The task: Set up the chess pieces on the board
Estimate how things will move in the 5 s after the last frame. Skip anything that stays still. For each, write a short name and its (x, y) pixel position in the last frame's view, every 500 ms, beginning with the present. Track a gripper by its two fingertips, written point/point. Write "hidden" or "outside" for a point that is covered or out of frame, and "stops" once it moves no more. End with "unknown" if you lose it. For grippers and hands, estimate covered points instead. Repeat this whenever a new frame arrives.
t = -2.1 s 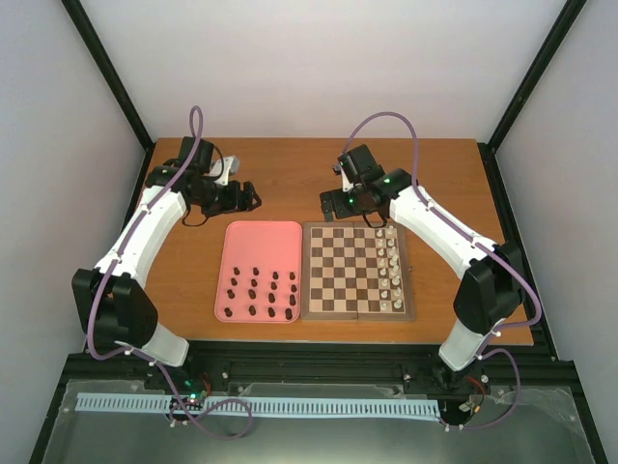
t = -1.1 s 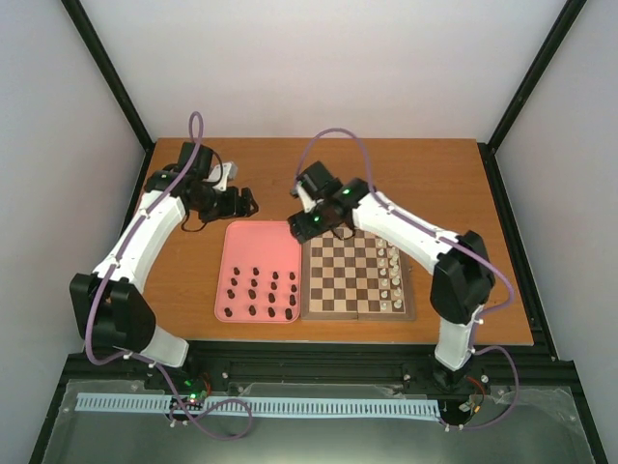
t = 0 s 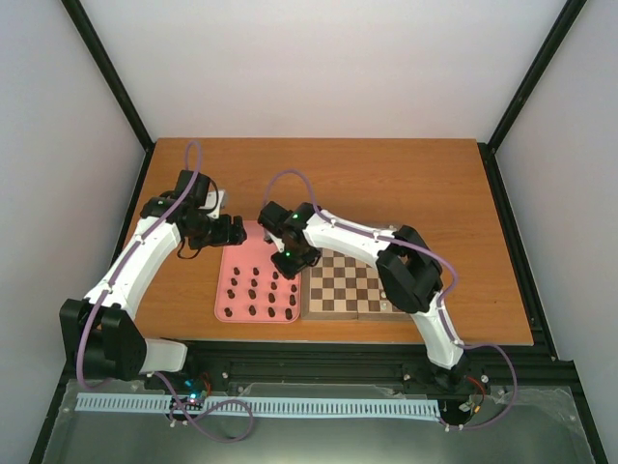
dark chess pawn: (292, 276) (292, 276) (292, 276) (292, 276) hidden (325, 230) stops
robot's right gripper: (285, 276)/(296, 269) (289, 277)/(298, 271) (289, 276)/(293, 274) (291, 272)/(293, 271) (317, 227)/(319, 226) (325, 230)/(327, 229) stops

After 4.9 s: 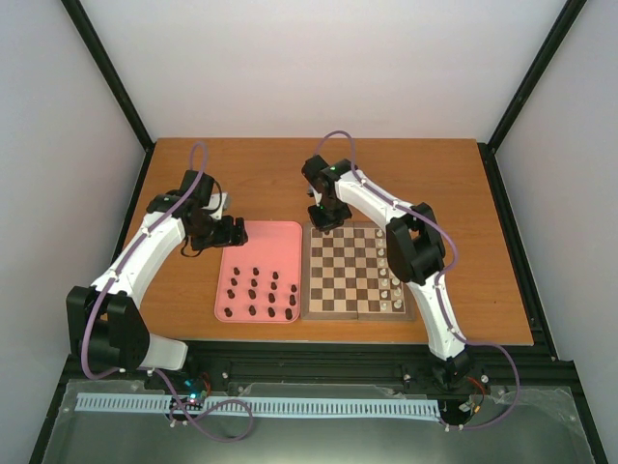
dark chess pawn: (294, 288) (294, 288) (294, 288) (294, 288) (294, 288) (294, 288) (294, 288) (306, 274) (318, 259) (329, 246) (330, 242)
robot's left gripper: (217, 243)/(248, 240) (218, 243)/(248, 240) (218, 243)/(248, 240) (209, 252)/(239, 246) stops
robot's right gripper: (325, 230)/(328, 230) (322, 233)/(332, 229) (318, 225)/(335, 219) (290, 274)/(305, 264) (283, 289)/(296, 279) (287, 286)/(297, 279) (287, 289)/(295, 283) (292, 286)/(293, 285) (293, 262)/(295, 261) (327, 244)/(329, 243) (328, 238)/(330, 238)

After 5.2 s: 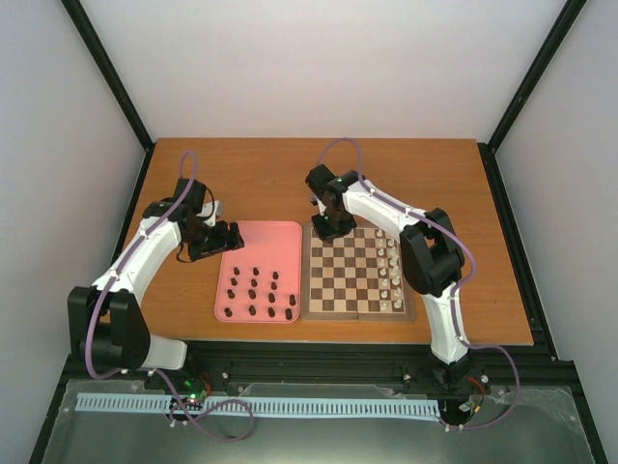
robot's right gripper: (329, 238)/(330, 237) (327, 238)/(329, 237) (326, 239)/(329, 238) (326, 239)/(329, 238) (326, 241)/(329, 240) (326, 242)/(331, 240) (323, 237)/(333, 233) (321, 250)/(333, 247) (320, 252)/(332, 250) (321, 253)/(333, 250) (318, 246)/(330, 244)

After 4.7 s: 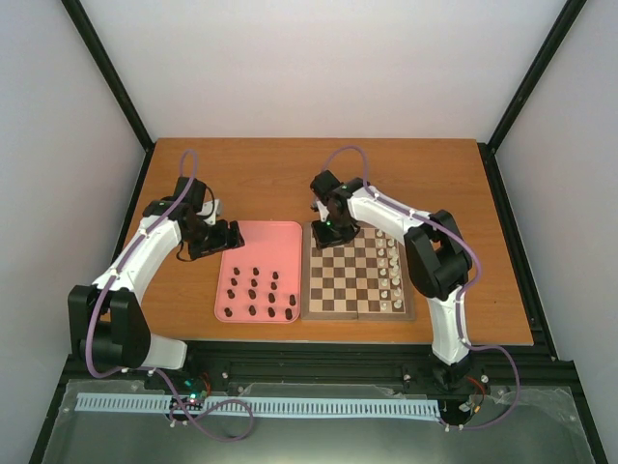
dark chess pawn: (275, 276) (275, 276) (275, 276) (275, 276) (275, 276) (275, 276) (276, 274) (278, 268) hidden (330, 251) (328, 250)
robot's left gripper: (214, 251)/(243, 243) (214, 251)/(243, 243) (214, 251)/(243, 243) (189, 253)/(217, 238) stops
robot's right gripper: (319, 248)/(331, 245) (319, 247)/(331, 245) (309, 232)/(322, 227) (275, 267)/(286, 260) (271, 274)/(281, 268) (271, 277)/(278, 273) (273, 277)/(277, 275) (282, 261)/(284, 260) (334, 251)/(336, 250) (331, 251)/(332, 250) (329, 251)/(331, 251)

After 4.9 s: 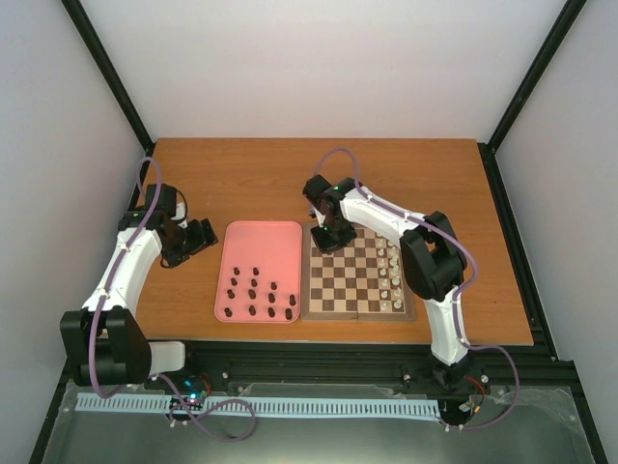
robot's right gripper: (329, 251)/(331, 251) (328, 250)/(329, 250) (324, 252)/(333, 249) (297, 250)/(315, 240) (266, 280)/(281, 269) (267, 286)/(278, 277) (269, 291)/(278, 284) (272, 288)/(275, 286) (281, 267)/(282, 266) (329, 256)/(331, 255) (329, 259)/(330, 259)

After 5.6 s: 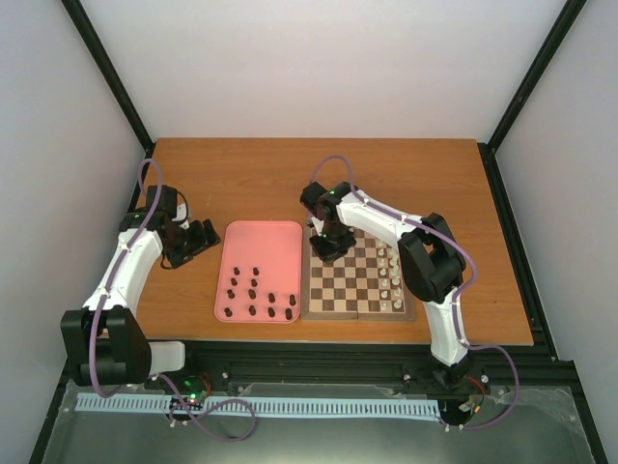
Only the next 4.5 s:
robot's right gripper: (329, 261)/(331, 261) (329, 261)/(331, 261) (327, 261)/(331, 259) (322, 257)/(335, 252) (268, 244)/(287, 234) (252, 267)/(266, 258) (250, 270)/(261, 264) (251, 272)/(259, 267) (256, 270)/(258, 269) (304, 246)/(306, 245)

